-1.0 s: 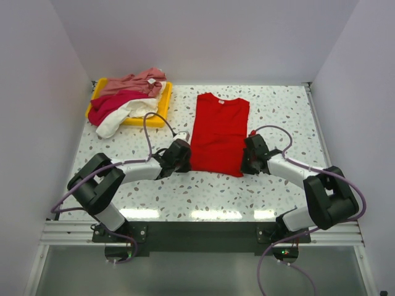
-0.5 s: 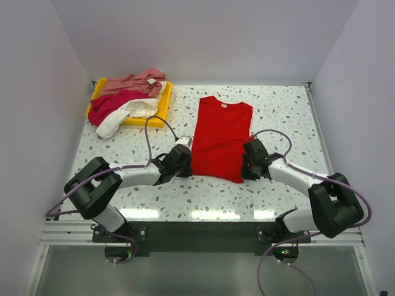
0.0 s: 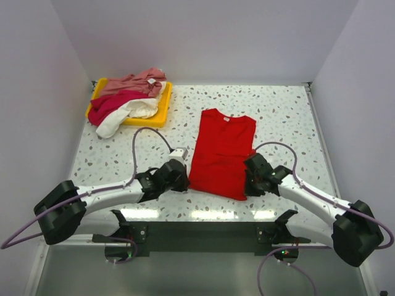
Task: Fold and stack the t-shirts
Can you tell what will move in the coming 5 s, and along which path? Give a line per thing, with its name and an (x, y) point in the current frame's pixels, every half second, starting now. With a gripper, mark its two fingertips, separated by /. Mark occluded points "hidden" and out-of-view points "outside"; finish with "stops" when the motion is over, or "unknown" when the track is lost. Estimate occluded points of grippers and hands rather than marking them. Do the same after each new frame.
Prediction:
red t-shirt: (222, 154) (222, 148) (222, 143) (224, 147) (224, 158) (223, 159) (225, 156) (227, 154) stops
robot's left gripper: (189, 182)/(189, 182) (191, 178)/(191, 178) (193, 148)/(193, 148) (194, 156)/(194, 156) (194, 170)/(194, 170) (196, 157)/(196, 157) (199, 143)/(199, 143) (202, 132)/(204, 132) (181, 125)/(200, 125) (182, 143)/(199, 143) (188, 146)/(204, 147)
robot's right gripper: (245, 194)/(245, 194) (244, 184)/(244, 184) (248, 154)/(248, 154) (250, 166)/(250, 166) (249, 181)/(249, 181) (249, 164)/(249, 164) (253, 148)/(253, 148) (253, 139)/(256, 139) (251, 129)/(266, 133) (237, 144)/(252, 146) (233, 152)/(247, 154)

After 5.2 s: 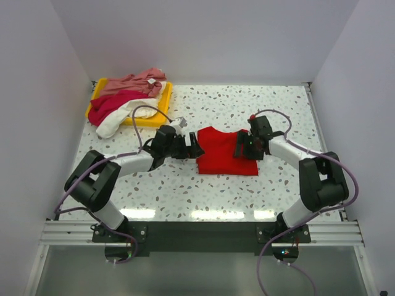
red t-shirt: (227, 152) (227, 152) (227, 152) (227, 151) (228, 149) (234, 145) (254, 126) (272, 119) (292, 114) stops
robot's left gripper: (188, 152)/(203, 152) (191, 152)/(205, 152) (197, 153)/(203, 153) (204, 153)/(205, 153) (206, 153)/(210, 153) (191, 148)/(208, 149) (173, 147)/(192, 148) (167, 153)/(186, 153) (160, 153)/(180, 153) (157, 153)/(177, 153) (151, 151)/(172, 151)
robot's right gripper: (234, 155)/(248, 158) (245, 149)/(262, 153) (242, 153)/(257, 158) (232, 149)/(246, 154) (231, 154)/(236, 155) (245, 144)/(247, 145) (265, 123)/(267, 123) (281, 117)/(283, 117) (303, 112)/(305, 111) (295, 121)/(314, 122) (277, 125)/(299, 131)

